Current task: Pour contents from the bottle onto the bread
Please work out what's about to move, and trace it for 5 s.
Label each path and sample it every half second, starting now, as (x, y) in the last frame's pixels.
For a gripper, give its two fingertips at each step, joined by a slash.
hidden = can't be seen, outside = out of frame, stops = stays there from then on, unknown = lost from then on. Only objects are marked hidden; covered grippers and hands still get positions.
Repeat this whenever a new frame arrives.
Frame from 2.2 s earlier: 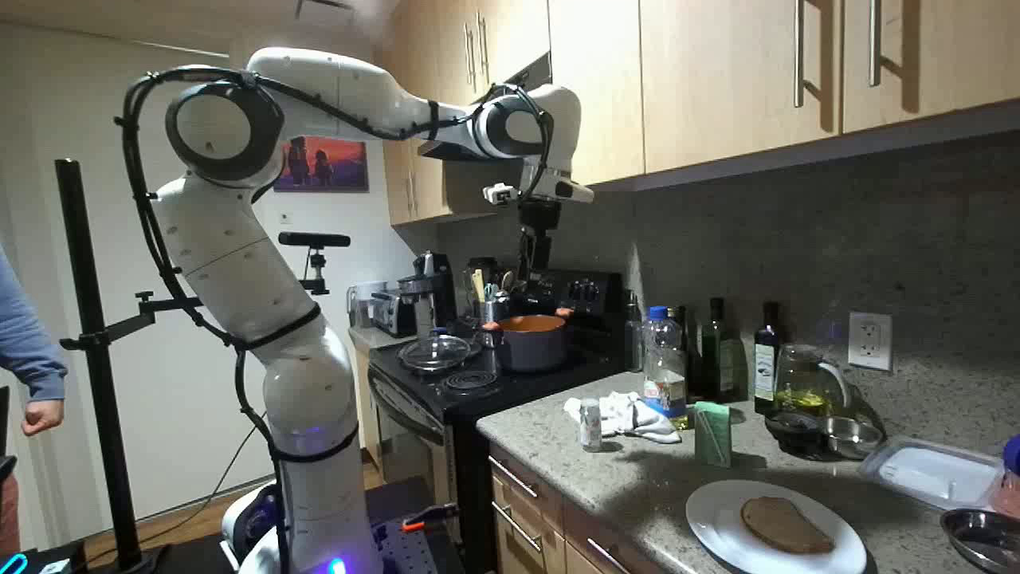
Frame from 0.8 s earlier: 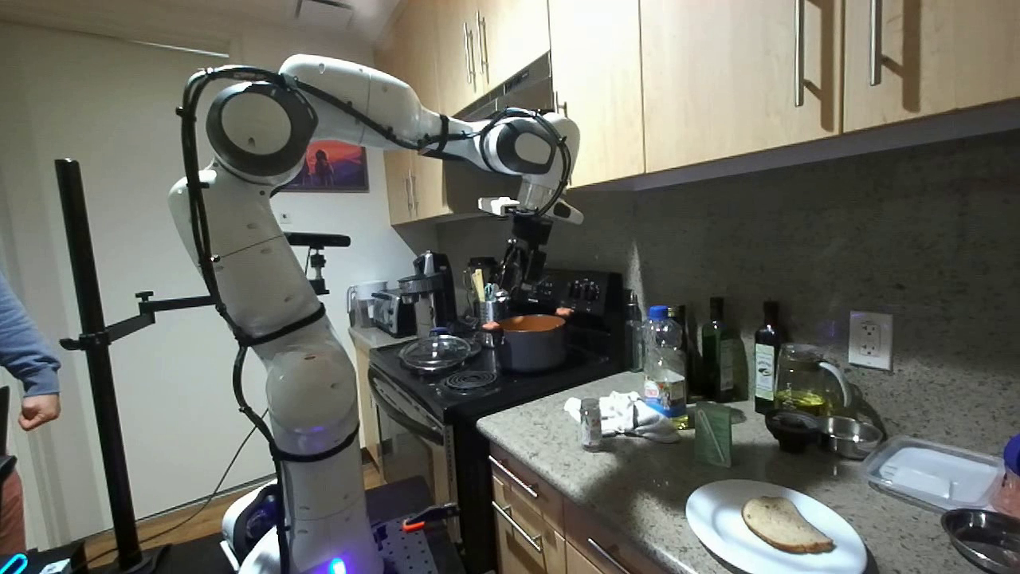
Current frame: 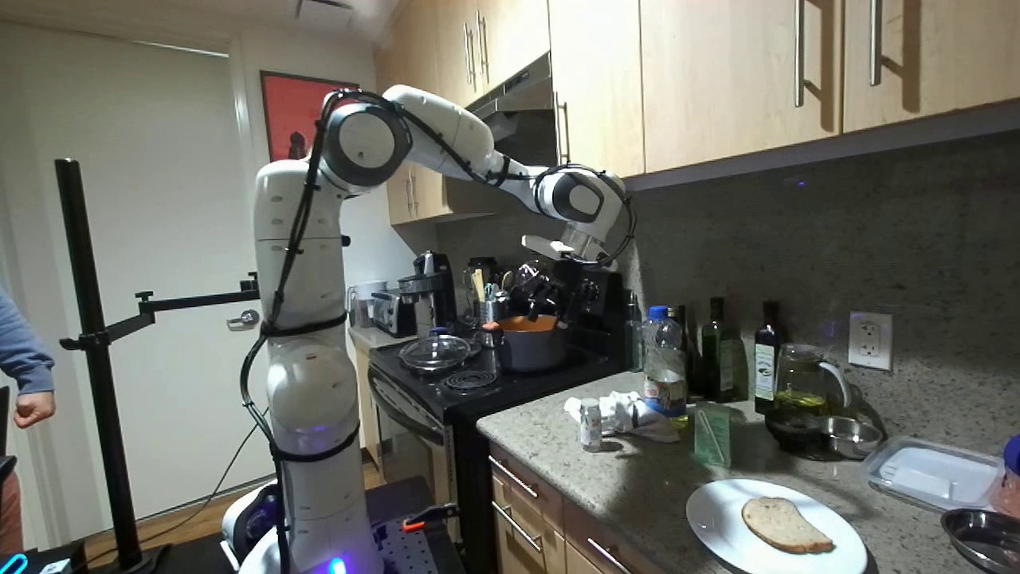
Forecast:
gripper: (554, 337)/(532, 321) (558, 363)/(537, 345) (574, 370)/(555, 354) (586, 391)/(571, 373) (584, 402)/(573, 385) (575, 396)/(568, 379) (579, 397)/(572, 380) (583, 397)/(576, 380) (598, 419)/(597, 401) stops

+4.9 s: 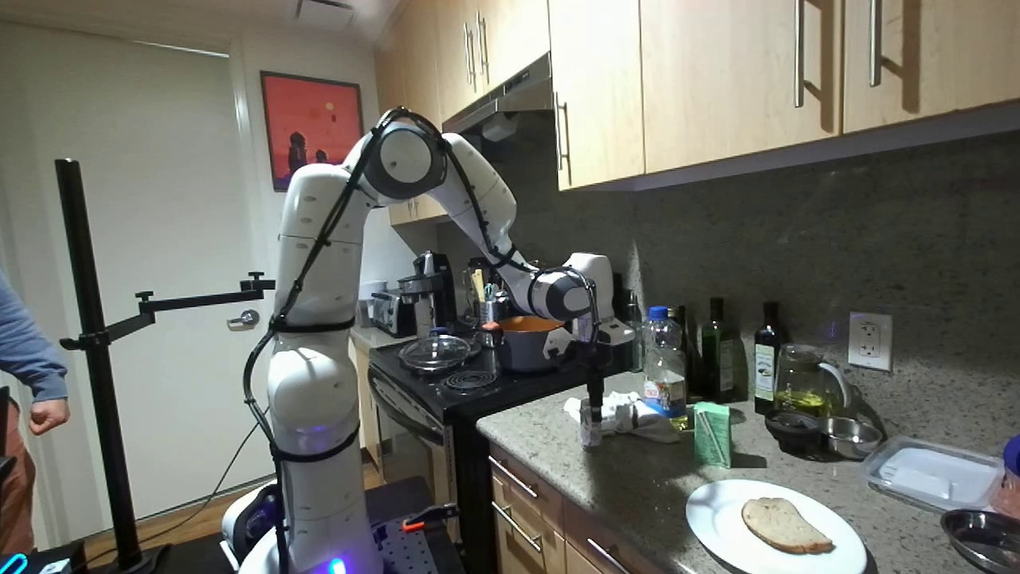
gripper: (598, 419)/(596, 401) (599, 420)/(599, 403) (600, 434)/(608, 416) (600, 428)/(606, 411) (600, 418)/(610, 402) (590, 417)/(603, 406) (590, 416)/(604, 405) (585, 417)/(599, 408) (586, 428)/(599, 420) (594, 431)/(602, 427) (598, 433)/(606, 429)

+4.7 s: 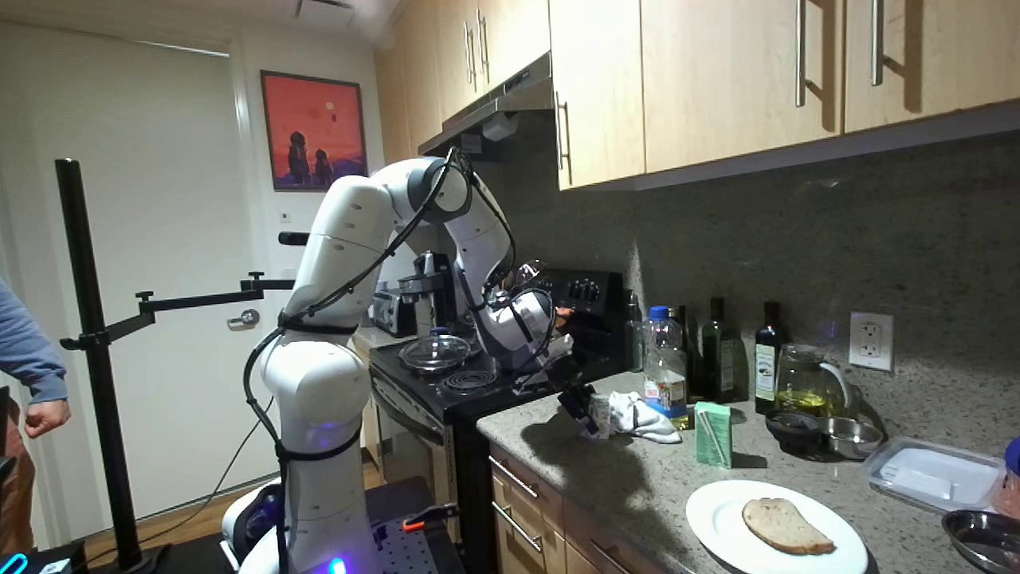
small clear shaker bottle: (599, 419) (607, 419) (615, 419) (621, 415) (627, 411) (628, 408) (629, 409) (632, 407) (638, 401) (644, 395) (653, 387)
gripper: (595, 431)/(603, 427) (600, 434)/(608, 430) (609, 434)/(618, 429) (617, 434)/(627, 427) (621, 426)/(628, 415) (623, 423)/(628, 411) (619, 425)/(625, 413) (626, 427)/(632, 414) (636, 418)/(644, 404) (635, 409)/(644, 393) (637, 411)/(646, 393)

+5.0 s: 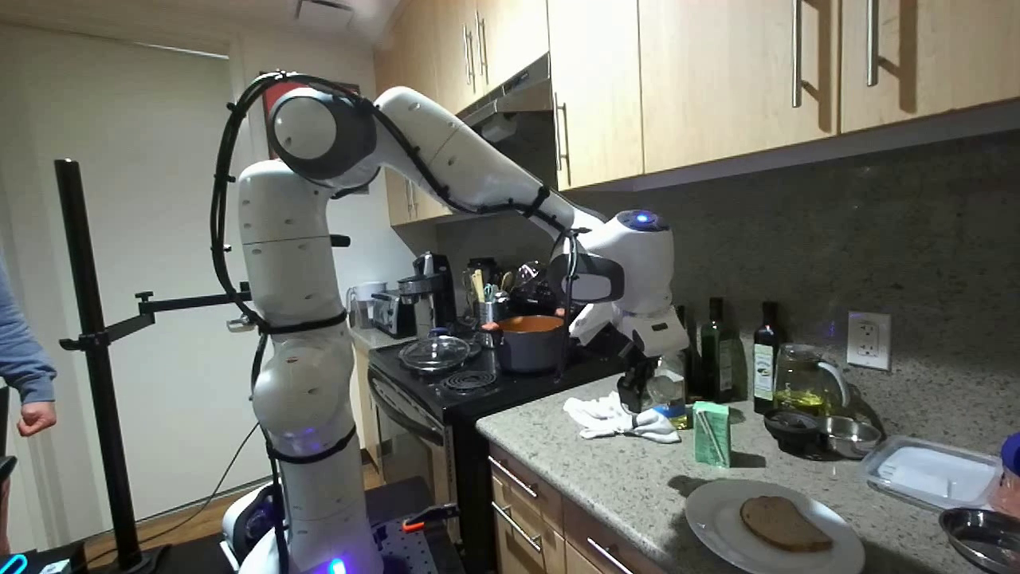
small clear shaker bottle: (653, 387) (669, 380) (671, 373) (669, 358) hidden hidden hidden hidden hidden hidden hidden
gripper: (637, 411)/(646, 393) (657, 398)/(666, 378) (655, 395)/(664, 376) (652, 369)/(658, 347) (685, 360)/(695, 336) (702, 371)/(716, 349) (710, 385)/(728, 364) (726, 405)/(742, 384) (713, 384)/(727, 364) (715, 365)/(733, 344) (727, 374)/(751, 356)

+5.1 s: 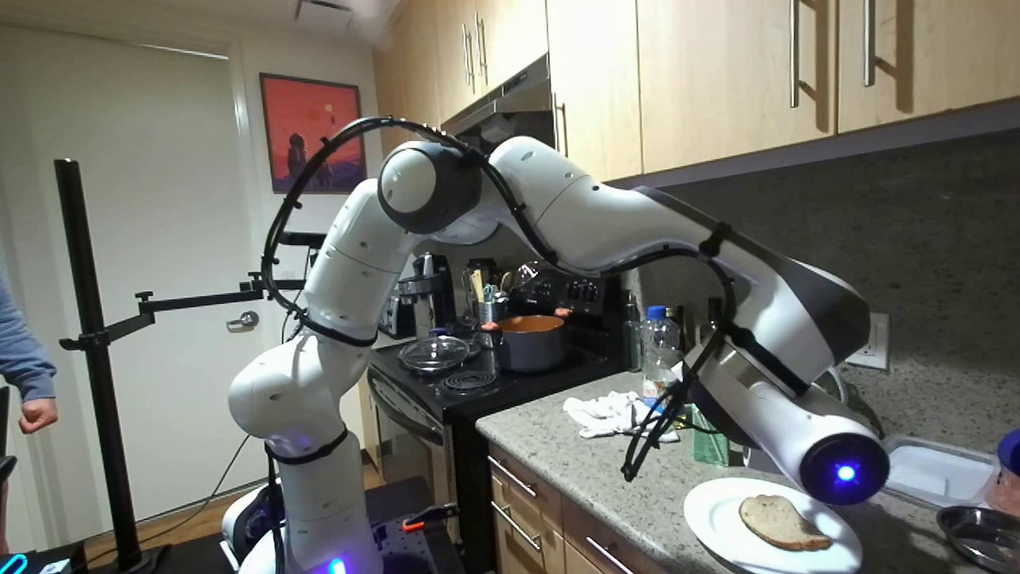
gripper: (729, 374)/(753, 357) (729, 360)/(753, 342) (728, 355)/(752, 337) (719, 334)/(741, 313) (711, 334)/(732, 312) (703, 360)/(725, 342) (710, 325)/(730, 302) (706, 339)/(727, 319) (709, 363)/(732, 345) (733, 361)/(752, 338) (715, 358)/(727, 335)

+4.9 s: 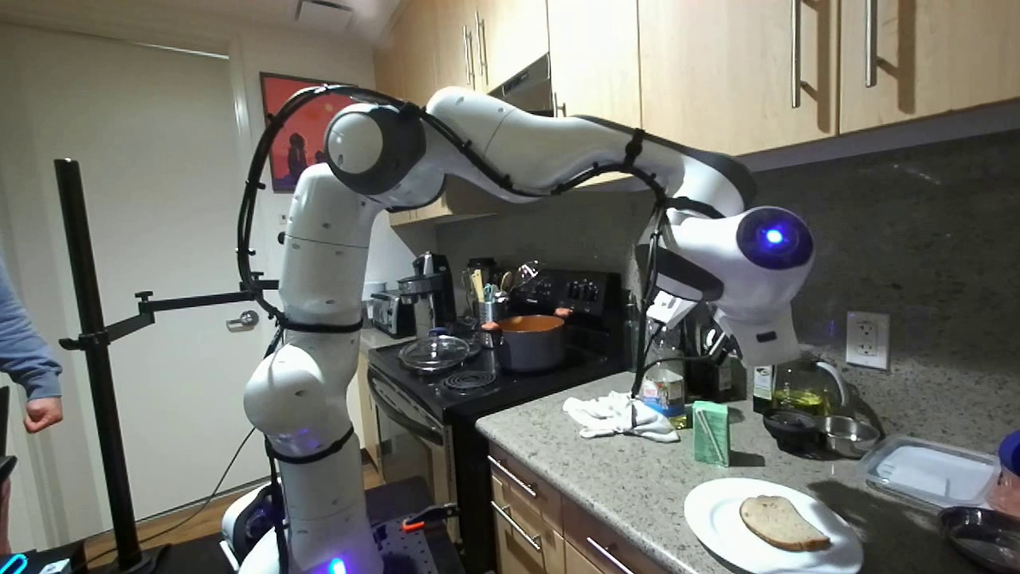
small clear shaker bottle: (722, 346) (705, 359) (694, 387) (683, 415) (685, 427) (691, 434) (688, 435) (676, 433) (663, 433) stops
gripper: (720, 357)/(733, 334) (693, 374)/(702, 354) (678, 406)/(686, 388) (669, 436)/(679, 420) (683, 453)/(692, 436) (684, 455)/(693, 439) (685, 457)/(693, 441) (669, 450)/(676, 436) (656, 452)/(661, 438) stops

